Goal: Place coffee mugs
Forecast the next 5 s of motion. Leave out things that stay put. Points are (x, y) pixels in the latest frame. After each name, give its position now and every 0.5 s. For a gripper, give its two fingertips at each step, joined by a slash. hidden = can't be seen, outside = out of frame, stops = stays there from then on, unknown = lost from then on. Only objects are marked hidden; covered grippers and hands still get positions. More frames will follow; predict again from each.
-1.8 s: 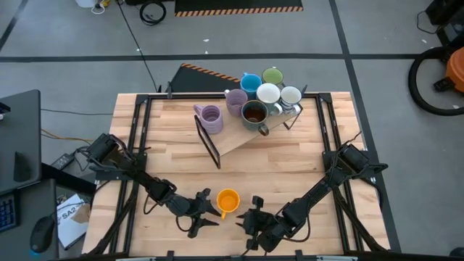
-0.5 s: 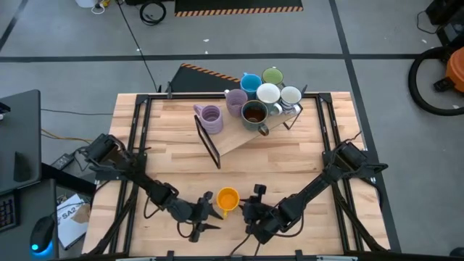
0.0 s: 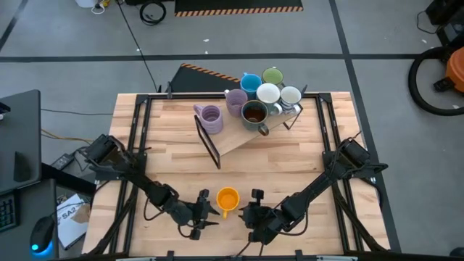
yellow mug: (228, 199) (221, 191) (221, 190) (221, 190) (221, 190) (221, 190) (221, 189) (219, 187) (220, 185) (226, 180) (235, 163)
robot's left gripper: (219, 216)/(218, 225) (220, 213)/(219, 221) (211, 214)/(210, 223) (204, 204)/(202, 213) (203, 193)/(201, 203) (201, 192)/(198, 201) (198, 190)/(195, 199) (197, 192)/(194, 201) (197, 191)/(194, 201) (195, 196)/(192, 206) (193, 199)/(190, 208)
robot's right gripper: (239, 215)/(240, 209) (234, 191)/(235, 186) (234, 202)/(236, 197) (229, 203)/(232, 197) (229, 203)/(233, 196) (227, 201)/(232, 194) (227, 199)/(231, 192) (227, 196)/(230, 192) (228, 192)/(230, 190) (235, 188)/(237, 185) (245, 171)/(248, 169)

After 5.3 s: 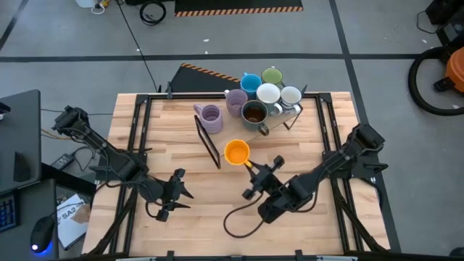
yellow mug: (237, 153) (233, 139) (227, 134) stops
robot's left gripper: (193, 198)/(190, 208) (195, 194)/(192, 204) (196, 192)/(194, 201) (195, 193)/(193, 203) (195, 194)/(193, 203) (190, 185)/(187, 195) (183, 178)/(180, 187) (178, 170)/(175, 179) (174, 168)/(171, 177) (171, 174)/(166, 182) (172, 171)/(168, 179)
robot's right gripper: (246, 163)/(248, 160) (240, 149)/(243, 147) (232, 143)/(234, 141) (230, 143)/(236, 139) (230, 149)/(238, 141) (247, 149)/(254, 138) (272, 145)/(276, 136) (290, 144)/(291, 134) (299, 139)/(301, 129) (301, 131)/(303, 124) (301, 131)/(303, 124)

